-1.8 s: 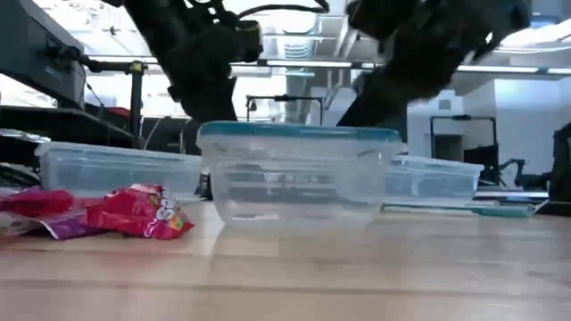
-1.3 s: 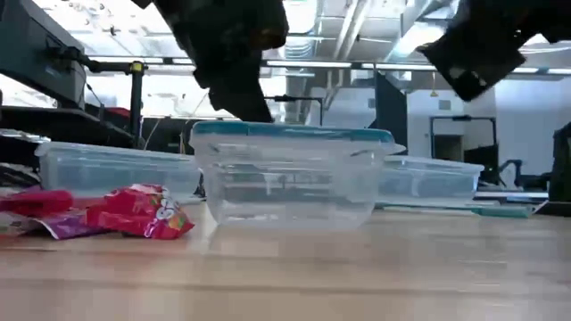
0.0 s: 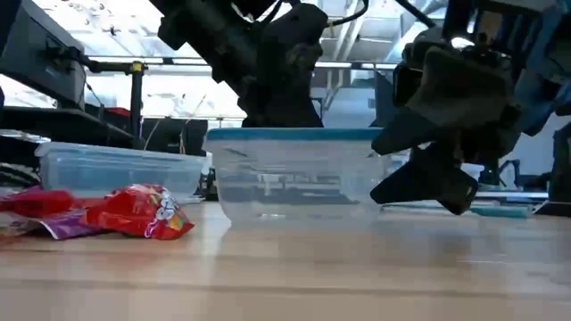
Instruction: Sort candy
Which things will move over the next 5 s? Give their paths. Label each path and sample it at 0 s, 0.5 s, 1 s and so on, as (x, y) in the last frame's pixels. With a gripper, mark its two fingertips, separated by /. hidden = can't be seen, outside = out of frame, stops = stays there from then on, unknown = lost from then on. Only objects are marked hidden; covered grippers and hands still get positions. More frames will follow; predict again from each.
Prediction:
clear square plastic container: (299, 183) (285, 178) (252, 178) (257, 180) (246, 180) (260, 181) (238, 182) (226, 181) (249, 181) (265, 181) (278, 181)
teal-rimmed square lid: (299, 136) (285, 123) (253, 132) (255, 136) (243, 135) (261, 137) (239, 137) (228, 137) (249, 139) (265, 141) (276, 142)
robot's left gripper: (305, 179)/(305, 179) (307, 147)/(307, 147) (298, 116)/(298, 116) (270, 161)/(270, 161) (268, 177)/(268, 177) (270, 177)/(270, 177) (284, 123)/(284, 123) (214, 109)/(214, 109) (239, 111)/(239, 111) (262, 72)/(262, 72) (276, 84)/(276, 84)
robot's right gripper: (365, 155)/(366, 197) (381, 171)/(382, 208) (403, 135)/(386, 176) (343, 181)/(334, 199) (326, 148)/(316, 168) (353, 41)/(323, 79) outside (267, 100)/(268, 107) (308, 141)/(308, 141) (369, 119)/(369, 120) (370, 194)/(373, 209)

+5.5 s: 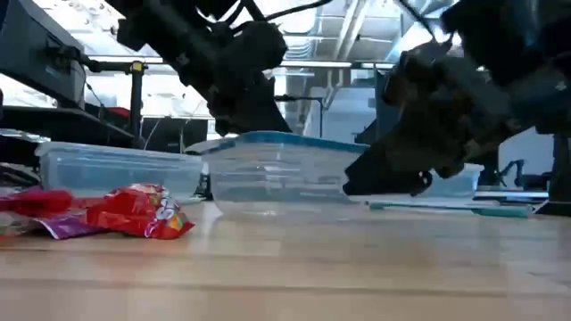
clear square plastic container: (290, 181) (279, 181) (271, 181) (285, 180) (289, 180) (283, 180) (247, 181) (246, 181) (237, 181) stops
teal-rimmed square lid: (288, 144) (277, 141) (270, 140) (283, 143) (288, 143) (281, 142) (245, 142) (244, 142) (233, 142) (237, 142) (239, 138)
robot's left gripper: (283, 157)/(283, 157) (284, 159)/(284, 159) (287, 183)/(287, 183) (303, 193)/(303, 193) (314, 184)/(314, 184) (321, 159)/(321, 159) (290, 149)/(290, 149) (259, 110)/(259, 110) (269, 133)/(269, 133) (272, 166)/(272, 166) (273, 184)/(273, 184)
robot's right gripper: (345, 178)/(343, 191) (354, 149)/(352, 166) (359, 144)/(349, 162) (337, 106)/(327, 125) (394, 141)/(377, 158) (361, 187)/(354, 194) (355, 175)/(349, 182) (351, 176)/(345, 183) (312, 163)/(311, 170) (290, 183)/(289, 189) (317, 166)/(310, 174)

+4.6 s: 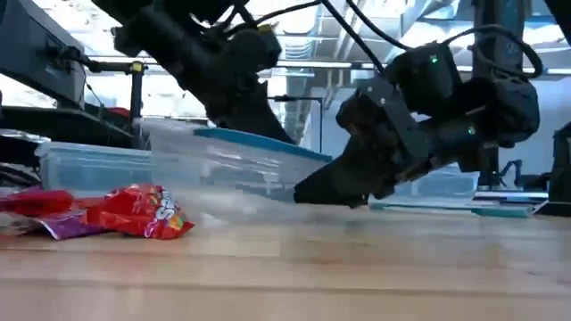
clear square plastic container: (239, 182) (241, 181) (241, 180) (232, 180) (213, 179) (190, 176) (207, 179) (221, 182) stops
teal-rimmed square lid: (241, 143) (238, 136) (237, 135) (227, 129) (209, 124) (188, 114) (204, 121) (217, 130) (214, 130) (214, 130) (219, 126)
red Skittles packet: (139, 212) (139, 212) (139, 212) (135, 213) (112, 215) (80, 219) (64, 221) stops
purple candy packet: (73, 224) (73, 224) (73, 224) (73, 224) (41, 228) hidden hidden hidden hidden hidden hidden
robot's left gripper: (272, 180)/(272, 180) (273, 184)/(273, 184) (275, 181)/(275, 181) (277, 175)/(277, 175) (281, 169)/(281, 169) (275, 179)/(275, 179) (280, 188)/(280, 188) (300, 152)/(300, 152) (268, 44)/(268, 44) (188, 35)/(188, 35) (176, 52)/(176, 52)
robot's right gripper: (292, 186)/(290, 192) (321, 164)/(313, 172) (315, 91)/(302, 111) (375, 124)/(350, 150) (338, 154)/(322, 169) (323, 137)/(305, 155) (360, 92)/(338, 115) outside (353, 40)/(343, 59) (315, 136)/(317, 157) (291, 135)/(293, 165)

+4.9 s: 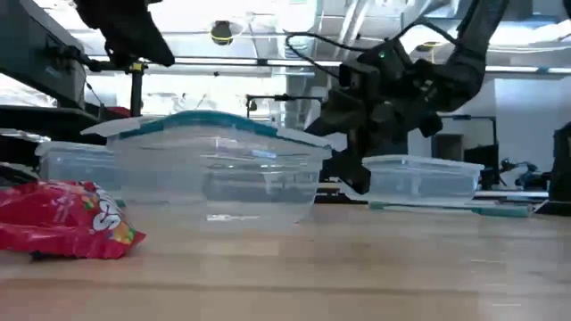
clear square plastic container: (219, 183) (227, 183) (235, 183) (241, 184) (240, 183) (234, 182) (227, 181) stops
teal-rimmed square lid: (214, 130) (240, 110) (266, 89) (292, 79) (309, 98) (303, 118) (295, 150) (295, 167) (291, 195) (290, 202) (290, 202)
robot's left gripper: (175, 51)/(175, 51) (176, 53)/(176, 53) (178, 49)/(178, 49) (184, 43)/(184, 43) (237, 112)/(237, 112) (240, 163)/(240, 163) (252, 108)/(252, 108) (255, 100)/(255, 100) (250, 105)/(250, 105) (234, 117)/(234, 117) (204, 74)/(204, 74)
robot's right gripper: (298, 138)/(301, 170) (278, 126)/(278, 128) (295, 31)/(295, 31) (314, 23)/(314, 23) (323, 42)/(323, 42) (312, 59)/(312, 59) (285, 105)/(285, 105) (280, 116)/(280, 116) (280, 115)/(282, 116) (287, 128)/(292, 135) (283, 158)/(284, 159)

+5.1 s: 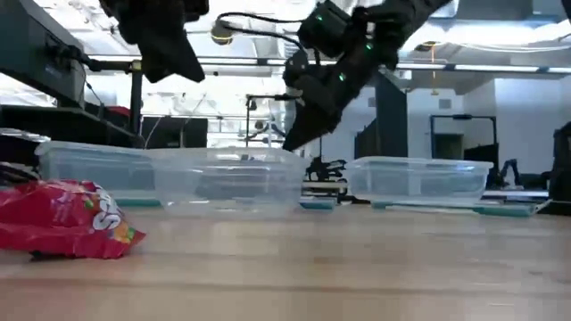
clear square plastic container: (228, 182) (245, 180) (262, 178) (279, 183) (287, 174) (291, 155) (291, 160) (292, 178) stops
robot's left gripper: (205, 67)/(205, 67) (195, 66)/(195, 66) (192, 70)/(192, 70) (192, 70)/(192, 70) (189, 73)/(189, 73) (189, 73)/(189, 73) (189, 73)/(189, 73) (189, 73)/(189, 73) (188, 74)/(187, 72) (149, 106)/(137, 92) (107, 164)/(89, 142)
robot's right gripper: (283, 149)/(283, 150) (275, 139)/(275, 141) (275, 185)/(279, 188) (280, 142)/(283, 143) (301, 191)/(301, 191) (282, 120)/(282, 120) (293, 158)/(293, 158) (318, 90)/(318, 91) (342, 35)/(332, 52) (364, 22)/(354, 43) (392, 30)/(382, 50)

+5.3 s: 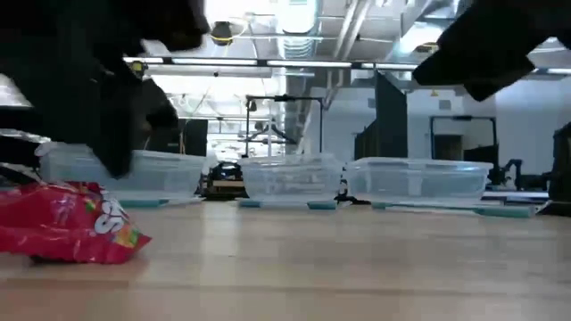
red Skittles packet: (69, 224) (112, 221) (207, 225) (272, 150) (290, 126) (286, 169) (285, 192) stops
red candy packet: hidden (27, 202) (30, 202) (31, 202) (31, 202) (31, 202) (31, 202) (37, 193) (48, 177) (58, 160) (277, 145)
robot's left gripper: (118, 155)/(77, 120) (137, 190)/(101, 185) (169, 279)/(162, 283) (264, 121)/(264, 121) (293, 116)/(295, 115) (258, 128)/(264, 125) (174, 89)/(171, 77) (95, 172)/(76, 170) (42, 223)/(34, 224) (105, 156)/(102, 156) (300, 129)/(301, 127)
robot's right gripper: (441, 48)/(420, 74) (430, 17)/(410, 48) (431, 23)/(411, 53) (431, 23)/(411, 53) (466, 12)/(438, 47) (437, 47)/(418, 73) (427, 72)/(412, 93) (428, 73)/(414, 94) (429, 76)/(415, 96) (429, 76)/(415, 97) (436, 74)/(421, 97)

